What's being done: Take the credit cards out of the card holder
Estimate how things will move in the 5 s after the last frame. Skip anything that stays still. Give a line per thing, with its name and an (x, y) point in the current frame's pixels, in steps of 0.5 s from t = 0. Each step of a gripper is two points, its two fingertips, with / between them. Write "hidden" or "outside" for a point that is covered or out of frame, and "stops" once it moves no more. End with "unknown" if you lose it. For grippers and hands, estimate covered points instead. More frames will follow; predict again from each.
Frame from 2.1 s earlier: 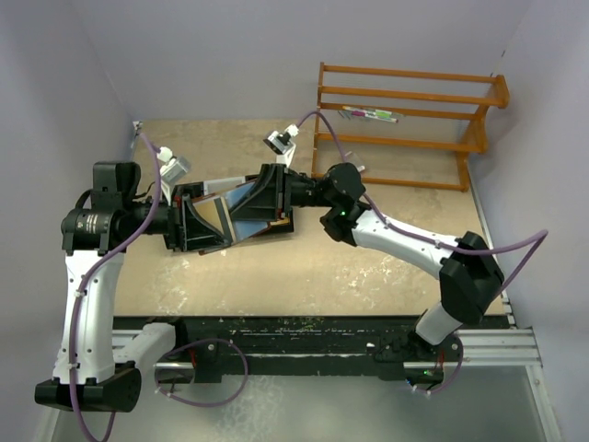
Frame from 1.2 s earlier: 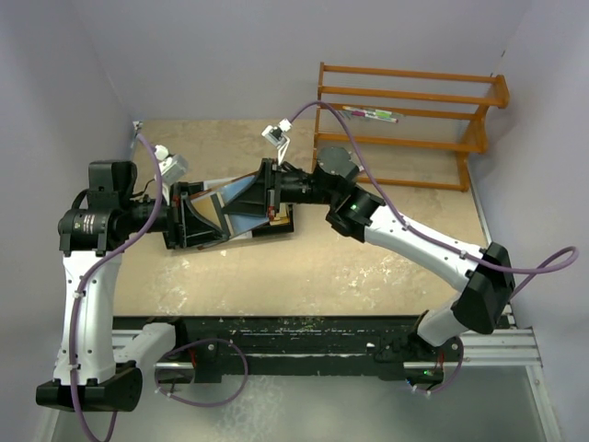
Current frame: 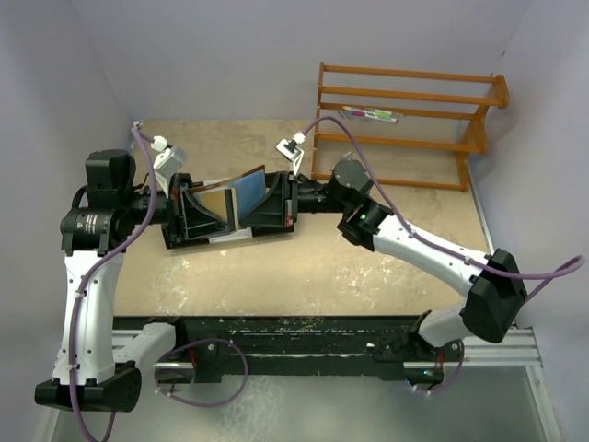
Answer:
gold credit card with black stripe: (217, 211) (216, 209) (216, 207) (215, 207) (215, 209) (216, 213) (216, 215) (227, 213) (252, 206) (282, 195) (272, 196)
robot's left gripper: (233, 224)/(233, 227) (233, 222)/(233, 225) (233, 220)/(233, 223) (233, 219)/(233, 222) (233, 222)/(233, 225) (234, 227)/(234, 229) (234, 229)/(233, 232) (234, 231)/(234, 234) (233, 224)/(233, 226) (219, 213)/(221, 215) (219, 221)/(220, 224)
robot's right gripper: (241, 220)/(241, 219) (241, 221)/(240, 217) (239, 218)/(238, 215) (236, 217)/(236, 213) (235, 218)/(234, 215) (232, 208)/(233, 205) (231, 206)/(231, 206) (240, 206)/(240, 206) (266, 193)/(266, 193) (295, 186)/(295, 186) (278, 189)/(279, 189)

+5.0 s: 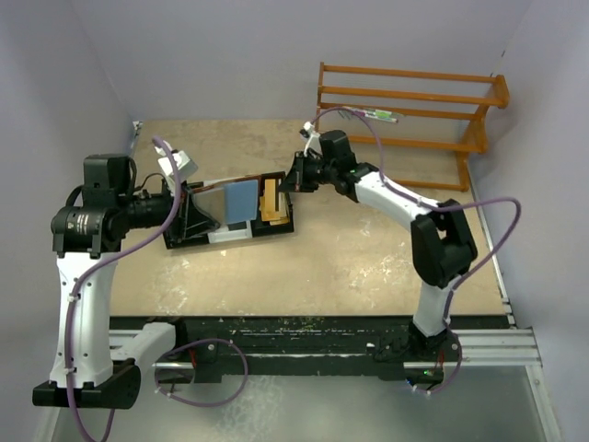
brown card holder with blue sleeves: (225, 203) (230, 210) (230, 213) (231, 213) (232, 213) (236, 213) (249, 212) (250, 218) (250, 218) (246, 215) (241, 219)
robot's left gripper: (218, 220)/(220, 223) (224, 226)/(225, 229) (226, 229)/(227, 232) (227, 230)/(227, 233) (227, 231)/(228, 234) (230, 231)/(230, 234) (229, 229)/(228, 242) (227, 237)/(226, 247) (227, 242)/(227, 249) (224, 231)/(226, 238) (225, 226)/(227, 233)
robot's right gripper: (279, 189)/(279, 189) (274, 195)/(274, 195) (274, 175)/(292, 173) (292, 174)/(304, 158) (260, 216)/(263, 193) (245, 212)/(245, 210) (260, 209)/(260, 208) (260, 215)/(261, 214) (259, 216)/(259, 215) (255, 214)/(255, 213) (250, 218)/(251, 217)

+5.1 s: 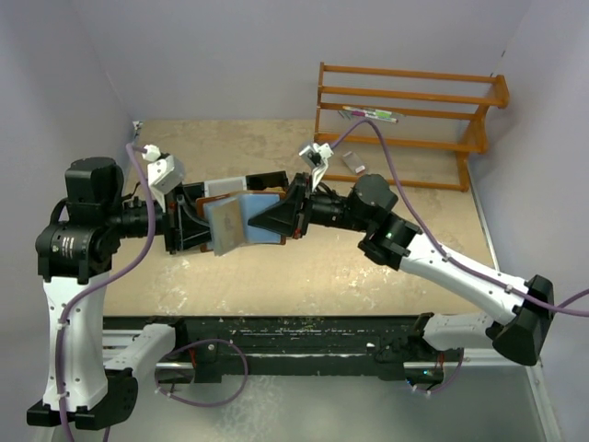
brown card holder with blue sleeves: (240, 220) (224, 208) (224, 207) (232, 219) (235, 225) (235, 227) (235, 221) (236, 218) (236, 220) (230, 224) (224, 222)
robot's left gripper: (226, 226)/(227, 231) (206, 210)/(208, 212) (201, 207)/(203, 210) (218, 219)/(220, 222) (220, 222)/(221, 225) (220, 223)/(221, 226) (221, 222)/(221, 225) (220, 222)/(221, 225) (225, 223)/(225, 226) (224, 223)/(226, 232) (220, 226)/(224, 243)
robot's right gripper: (248, 220)/(248, 219) (224, 225)/(226, 222) (241, 231)/(244, 224) (253, 232)/(254, 225) (261, 232)/(260, 223) (262, 239)/(260, 231) (259, 226)/(259, 216) (260, 213)/(262, 206) (241, 213)/(245, 206) (235, 213)/(236, 213) (238, 209)/(240, 208)

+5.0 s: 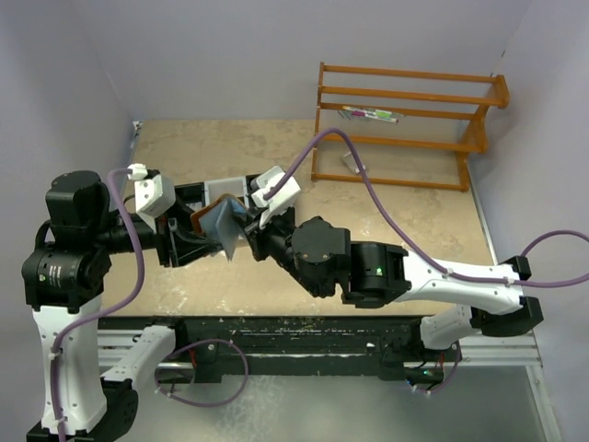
brown card holder with blue sleeves: (224, 223) (230, 221) (233, 225) (233, 232) (241, 229) (240, 228) (239, 221) (234, 220) (233, 217) stops
robot's left gripper: (221, 226)/(225, 243) (219, 229)/(223, 245) (218, 233)/(220, 244) (217, 242)/(219, 251) (217, 246)/(219, 258) (218, 242)/(220, 255) (220, 239)/(224, 264) (221, 227)/(227, 253) (223, 225)/(229, 253) (221, 217)/(231, 248) (220, 215)/(231, 251)
robot's right gripper: (237, 210)/(238, 209) (244, 208)/(245, 207) (246, 216)/(247, 215) (243, 222)/(243, 221) (249, 217)/(250, 216) (247, 218)/(248, 217) (246, 208)/(247, 207) (242, 209)/(243, 208) (244, 206)/(245, 206) stops

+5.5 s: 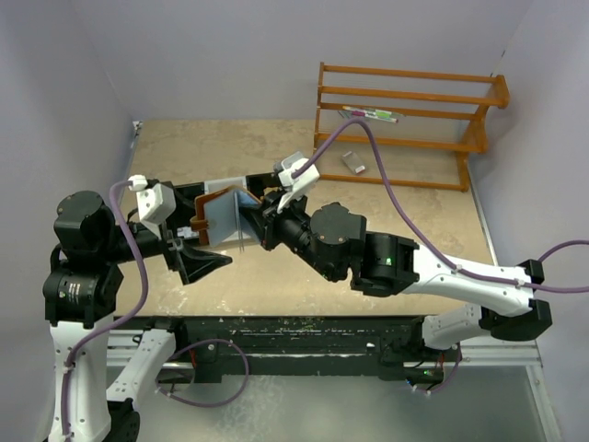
robot's left gripper: (221, 216)/(232, 255) (216, 211)/(232, 246) (219, 211)/(234, 244) (218, 209)/(234, 241) (222, 214)/(234, 249) (218, 217)/(229, 257) (222, 221)/(229, 256) (222, 217)/(232, 255) (221, 224)/(229, 260) (223, 232)/(227, 250) (224, 237)/(226, 249)

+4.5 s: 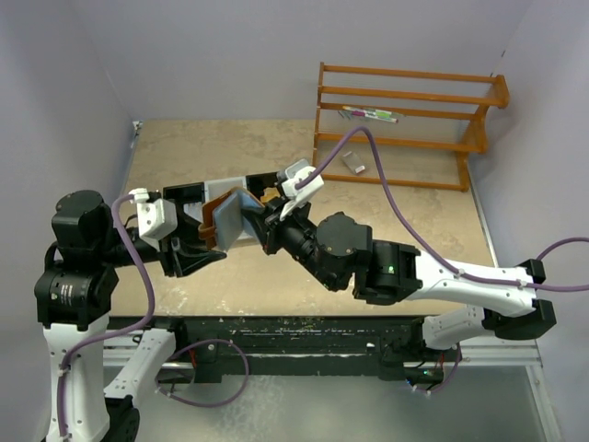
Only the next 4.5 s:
brown card holder with blue sleeves: (234, 217) (235, 220) (232, 226) (230, 233) (230, 241) (229, 241) (231, 231) (234, 219) (235, 211) (238, 209)
robot's left gripper: (223, 231)/(227, 251) (224, 237)/(226, 249) (226, 246)/(226, 250) (227, 250)/(227, 259) (225, 256)/(225, 266) (226, 266)/(225, 273) (227, 250)/(227, 251) (221, 233)/(222, 233) stops
robot's right gripper: (244, 206)/(245, 205) (244, 210)/(245, 209) (249, 218)/(250, 217) (237, 226)/(238, 225) (237, 234)/(237, 233) (240, 240)/(240, 239) (233, 222)/(235, 220) (238, 244)/(247, 223) (245, 250)/(255, 223) (246, 226)/(261, 203)

